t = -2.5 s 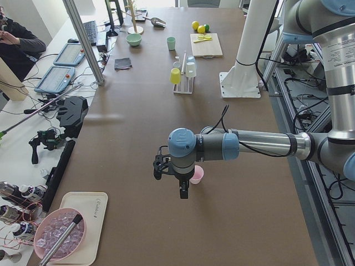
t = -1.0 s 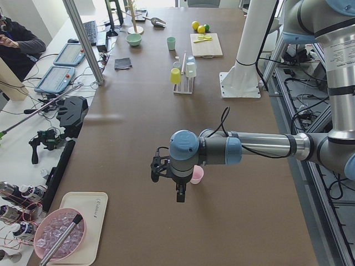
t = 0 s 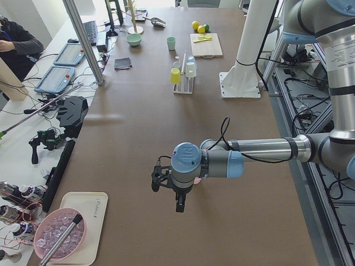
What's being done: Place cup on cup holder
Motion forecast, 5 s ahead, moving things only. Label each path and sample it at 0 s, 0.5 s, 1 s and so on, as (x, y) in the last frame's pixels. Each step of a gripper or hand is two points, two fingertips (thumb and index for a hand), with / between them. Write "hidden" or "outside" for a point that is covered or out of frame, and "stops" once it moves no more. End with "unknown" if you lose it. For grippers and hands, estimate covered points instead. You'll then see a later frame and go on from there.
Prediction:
hand on the right: (1, 43)/(0, 47) (1, 43)/(0, 48) (0, 45)/(0, 49) (0, 45)/(0, 49) (12, 47)/(11, 52) (27, 50)/(25, 55) (41, 52)/(40, 57) stops
robot's left gripper: (179, 206)/(181, 185) (175, 201)/(179, 181) (170, 187)/(178, 172) (154, 169)/(168, 161) (153, 159)/(171, 156) (159, 153)/(177, 152) (165, 149)/(182, 146) (176, 156)/(193, 153) (182, 163)/(198, 160) (186, 167)/(202, 163) (189, 172)/(204, 168)
robot's right gripper: (179, 6)/(177, 2) (173, 10)/(171, 6) (168, 14)/(164, 9) (167, 21)/(163, 16) (166, 28)/(161, 22) (163, 35)/(157, 29) (167, 39)/(161, 33) (168, 41)/(161, 35) (170, 42)/(163, 37) stops

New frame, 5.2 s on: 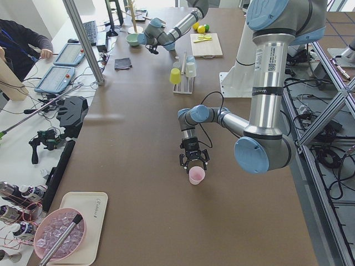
pink cup: (196, 175) (197, 176) (198, 177) (198, 177) (199, 178) (199, 179) (200, 181) stops
green cup: (171, 43) hidden hidden hidden hidden (171, 42) (168, 39) (163, 39) (156, 42) (150, 43) (146, 43)
hand on the right: (42, 52)/(42, 57) (42, 52)/(42, 57) (42, 52)/(42, 57) (42, 52)/(42, 57) (42, 52)/(42, 57) (42, 52)/(42, 57) (42, 52)/(42, 57) (42, 52)/(41, 57) (42, 52)/(41, 57) (35, 49)/(34, 55) (26, 45)/(25, 51)
robot's left gripper: (189, 174)/(205, 170) (190, 178)/(206, 175) (191, 181)/(207, 178) (191, 181)/(207, 178) (192, 184)/(208, 181) (192, 185)/(208, 182) (193, 188)/(209, 184) (193, 189)/(209, 185) (193, 189)/(209, 186) (194, 191)/(208, 188) (192, 191)/(205, 189)
robot's right gripper: (173, 43)/(165, 39) (174, 44)/(166, 40) (174, 44)/(166, 40) (175, 44)/(168, 41) (175, 43)/(168, 41) (175, 38)/(168, 36) (173, 36)/(167, 34) (168, 39)/(161, 36) (160, 42)/(154, 39) (154, 42)/(149, 38) (150, 43)/(145, 40)

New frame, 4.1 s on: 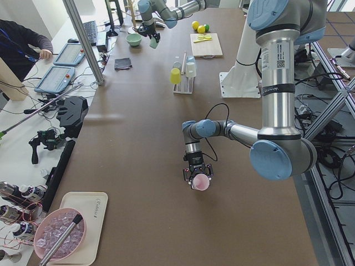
pink cup: (201, 182) (201, 183) (196, 181) (183, 172) (172, 160) (161, 140) (151, 117) (145, 106) (141, 100) (153, 91) (170, 81)
green cup: (154, 42) (149, 43) (146, 42) (145, 38) (150, 38) (156, 40) (162, 43) (168, 46) (173, 48) (175, 50) (176, 52)
hand on the right: (42, 52)/(41, 57) (33, 48)/(32, 54) (22, 43)/(21, 50) (6, 38)/(5, 43) (1, 37)/(0, 40) (2, 37)/(0, 40) stops
robot's left gripper: (193, 189)/(208, 186) (194, 191)/(208, 189) (191, 191)/(204, 188) (177, 181)/(190, 178) (163, 165)/(176, 163) (151, 148)/(163, 147) (140, 122)/(153, 122) (136, 106)/(148, 108) (131, 101)/(142, 102) (130, 98)/(141, 99) (149, 83)/(160, 83)
robot's right gripper: (159, 42)/(153, 39) (153, 42)/(148, 39) (149, 43)/(144, 40) (148, 38)/(143, 35) (153, 35)/(147, 33) (162, 42)/(155, 40) (166, 43)/(159, 42) (172, 47)/(165, 46) (176, 50)/(169, 49) (180, 52)/(172, 51) (181, 53)/(172, 51)

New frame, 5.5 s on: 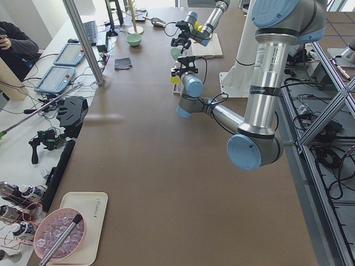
pink cup: (186, 71) (186, 67) (187, 64) (187, 61) (189, 61) (190, 61) (192, 62) (193, 64) (193, 66) (193, 69) (193, 71)
robot's left gripper: (176, 68)/(187, 66) (187, 58)/(198, 58) (187, 58)/(198, 57) (182, 61)/(192, 60) (184, 60)/(194, 60) (186, 58)/(196, 60) (190, 60)/(200, 62) (190, 61)/(199, 63) (188, 61)/(198, 64) stops
robot's right gripper: (181, 53)/(173, 51) (183, 51)/(172, 50) (183, 49)/(171, 47) (179, 41)/(168, 40) (175, 34)/(167, 33) (173, 30)/(168, 28) (170, 22)/(168, 19) (172, 12)/(172, 7) (176, 4)/outside outside outside

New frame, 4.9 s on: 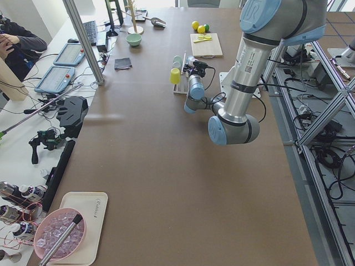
robot's left gripper: (189, 63)/(198, 66) (189, 64)/(198, 67) (188, 65)/(197, 67) (188, 65)/(197, 68) (186, 65)/(198, 68) (184, 61)/(197, 63) (171, 65)/(185, 65) (151, 90)/(164, 87) (143, 126)/(154, 119) (144, 149)/(150, 137) (159, 173)/(159, 155)

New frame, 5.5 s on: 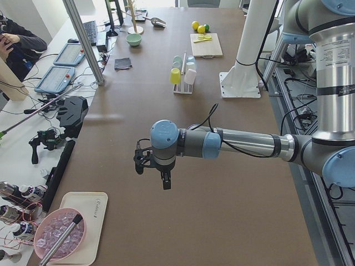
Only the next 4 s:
robot's left gripper: (166, 185)/(164, 165) (167, 188)/(172, 168) (171, 196)/(176, 175) (170, 200)/(175, 179) stops
robot's right gripper: outside outside (182, 1)/outside stops

